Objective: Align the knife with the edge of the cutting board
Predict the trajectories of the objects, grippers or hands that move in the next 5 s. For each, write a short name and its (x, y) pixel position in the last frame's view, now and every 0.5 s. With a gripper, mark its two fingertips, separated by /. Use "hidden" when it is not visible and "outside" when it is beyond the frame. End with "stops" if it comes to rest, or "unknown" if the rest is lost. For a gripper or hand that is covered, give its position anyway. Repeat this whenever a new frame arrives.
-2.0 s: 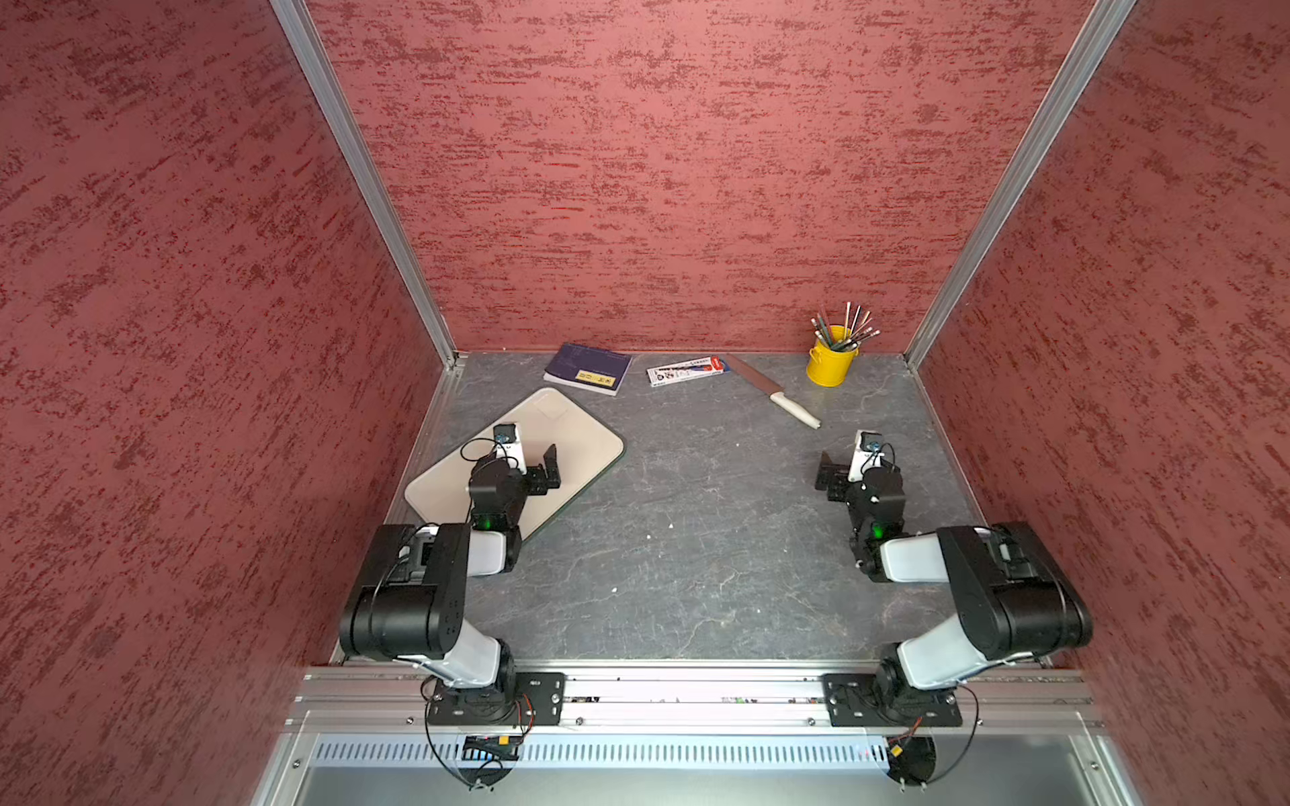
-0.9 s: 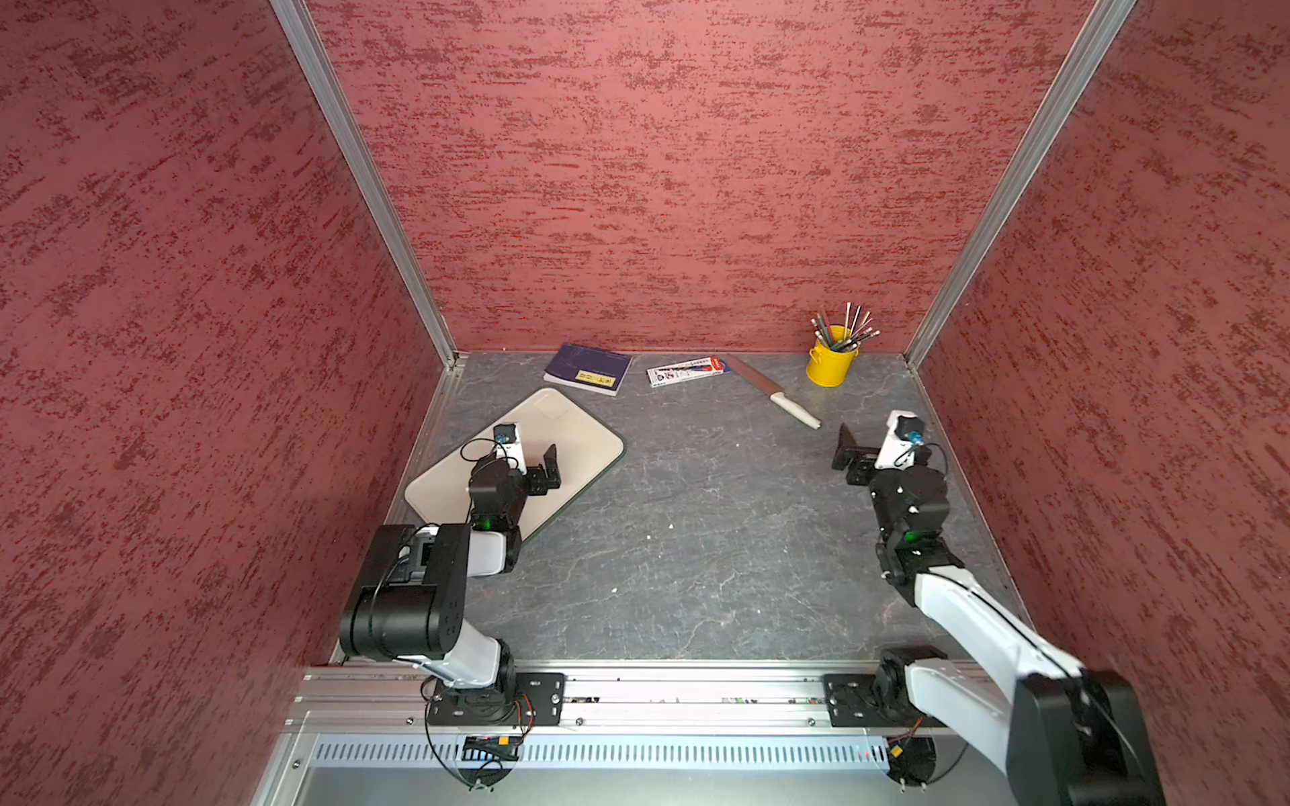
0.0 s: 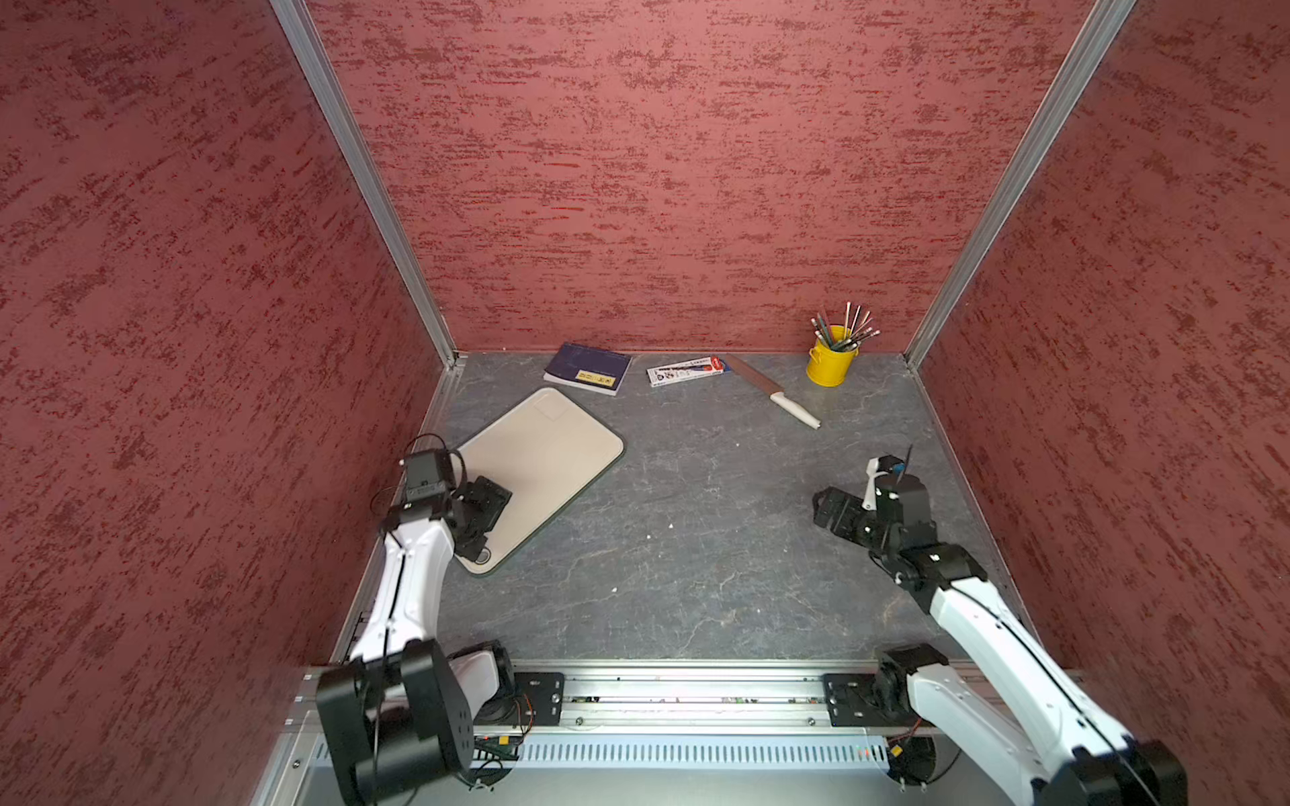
beige cutting board: (516, 476) (516, 476) (516, 476) (516, 476) (524, 480) (526, 480) (524, 480) (536, 480) (597, 487) (649, 506) (652, 506)
robot's left gripper: (484, 536)/(506, 497) (494, 562)/(522, 527) (489, 566)/(515, 530) (513, 549)/(541, 519) (513, 541)/(541, 511) (499, 545)/(525, 512) (497, 550)/(524, 516) (521, 506)/(550, 478) (559, 503)/(588, 479) (545, 501)/(573, 476) (546, 523)/(576, 496)
robot's right gripper: (814, 498)/(858, 516) (787, 508)/(830, 525) (771, 493)/(813, 511) (777, 494)/(817, 515) (759, 493)/(798, 514) (638, 428)/(677, 432) (628, 447)/(669, 441) (637, 447)/(677, 436) (711, 496)/(756, 490) (740, 528)/(788, 524) (722, 488)/(765, 495)

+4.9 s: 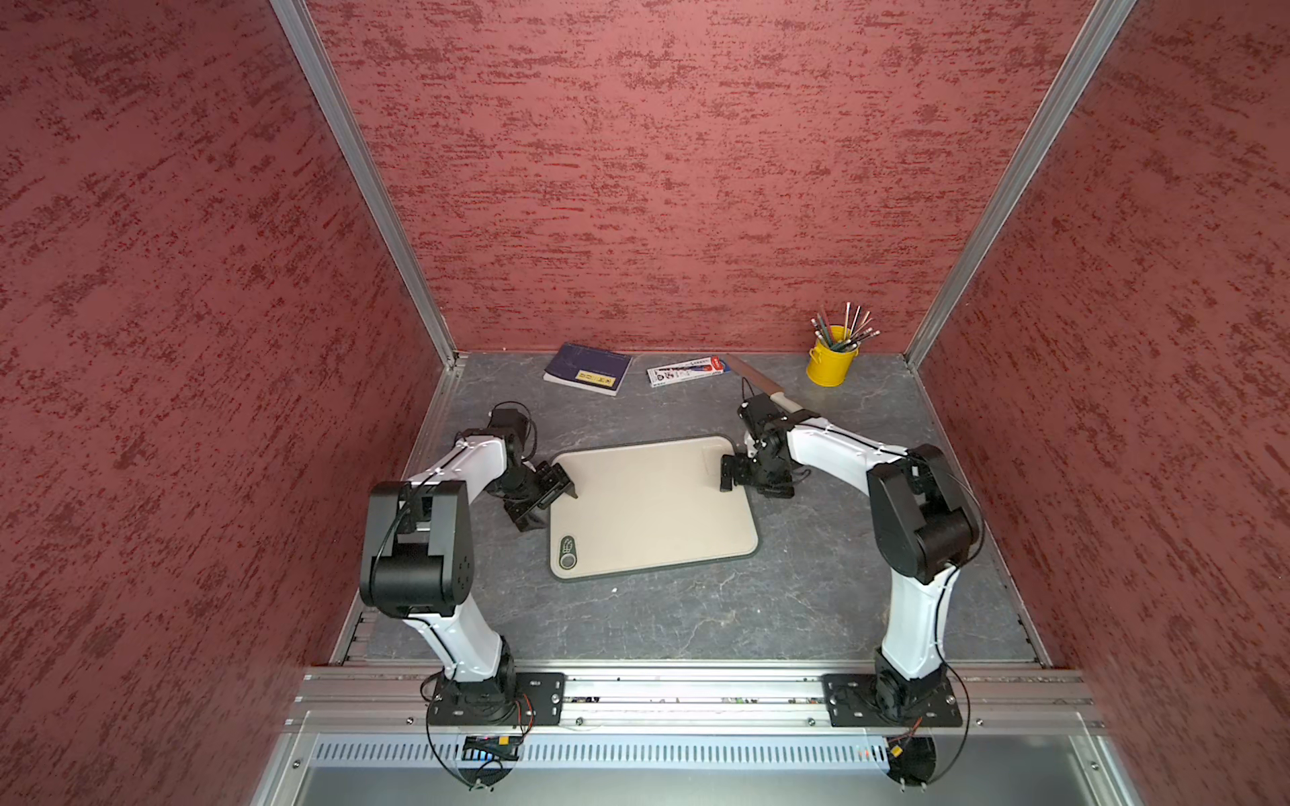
beige cutting board: (651, 506) (657, 506) (672, 513) (673, 514) (673, 514) (681, 507) (685, 482) (684, 472) stops
robot's left gripper: (545, 524)/(575, 496) (557, 523)/(585, 495) (605, 526)/(634, 501) (617, 531)/(645, 505) (557, 515)/(585, 487) (579, 523)/(607, 497) (588, 491)/(614, 466) stops
robot's right gripper: (723, 489)/(766, 495) (717, 492)/(757, 503) (735, 518)/(776, 529) (737, 528)/(778, 540) (738, 520)/(779, 534) (745, 507)/(784, 523) (745, 473)/(783, 494) (742, 463)/(779, 485) stops

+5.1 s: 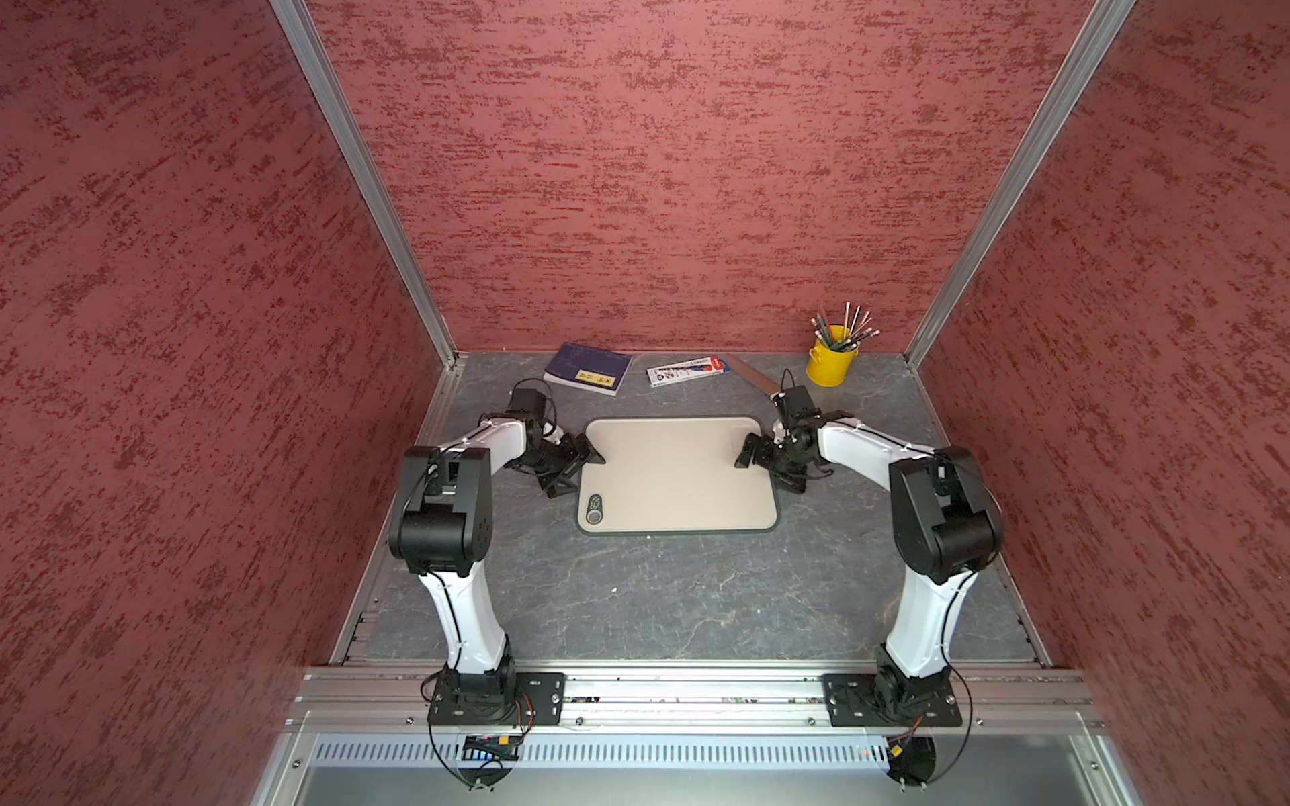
robot's left gripper: (578, 487)/(604, 462) (581, 486)/(607, 461) (581, 487)/(611, 459) (548, 486)/(577, 451) (544, 495)/(575, 462) (548, 512)/(579, 479) (558, 504)/(587, 472) (571, 505)/(600, 472) (573, 518)/(602, 486) stops
robot's right gripper: (736, 465)/(774, 485) (738, 467)/(776, 488) (743, 470)/(781, 491) (762, 447)/(802, 467) (778, 405)/(818, 420) (775, 389)/(817, 394) (769, 394)/(808, 394) (779, 411)/(813, 412) (786, 419)/(801, 421) stops

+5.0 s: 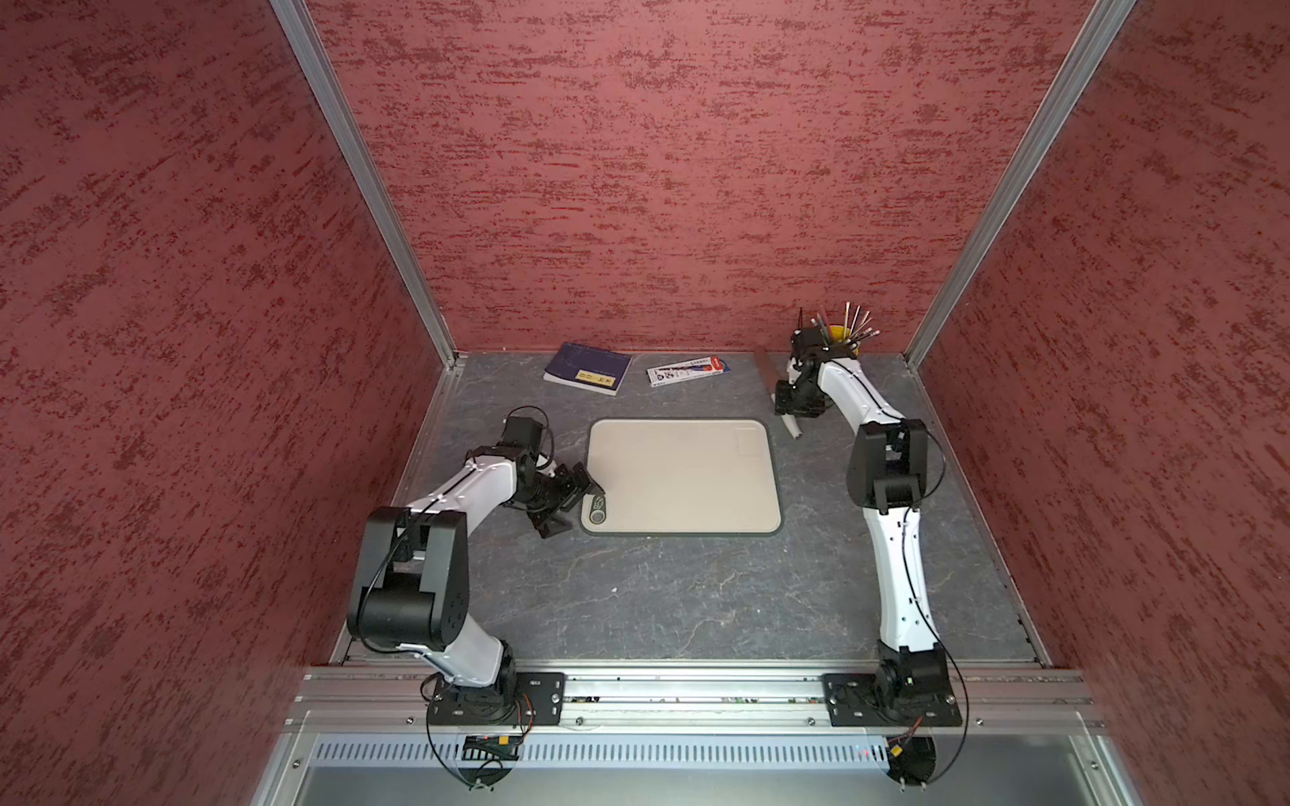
white-handled knife: (776, 395) (780, 396) (784, 402) (787, 405) (780, 442) (791, 461) (794, 476) (788, 489) (778, 500) (768, 512) (767, 515)
robot's left gripper: (572, 525)/(603, 493) (574, 522)/(606, 491) (576, 521)/(607, 490) (576, 521)/(607, 491) (564, 521)/(598, 492) (543, 534)/(581, 504) (538, 553)/(577, 520) stops
robot's right gripper: (781, 412)/(800, 414) (781, 413)/(794, 414) (783, 432)/(797, 435) (786, 420)/(801, 422) (778, 467)/(794, 468) (789, 490)/(805, 491) (794, 508)/(811, 508) (779, 530)/(796, 530) (771, 541)/(788, 542) (763, 546)/(779, 546) (759, 544)/(776, 544)

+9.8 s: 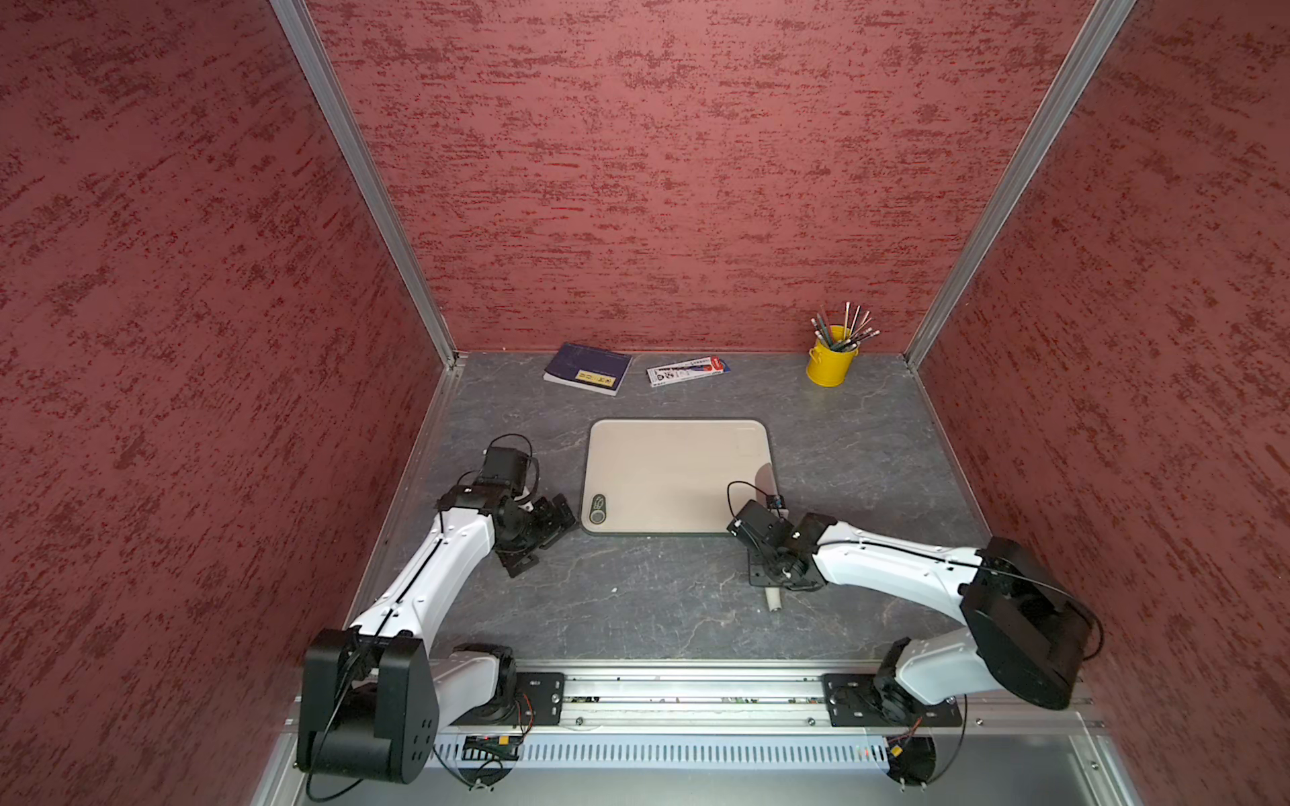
robot's left gripper: (538, 559)/(579, 526) (537, 559)/(578, 526) (537, 559)/(578, 526) (537, 559)/(578, 526) (537, 560)/(578, 527) (537, 560)/(578, 527) (537, 560)/(578, 526) (514, 439)/(561, 416) (508, 460)/(560, 453) stops
robot's right gripper: (762, 570)/(779, 570) (762, 570)/(779, 570) (762, 570)/(779, 571) (762, 570)/(780, 571) (760, 570)/(780, 571) (756, 570)/(782, 570) (744, 552)/(795, 550) (795, 392)/(853, 397) (824, 483)/(880, 487) (834, 461)/(884, 468) (832, 452)/(880, 459)

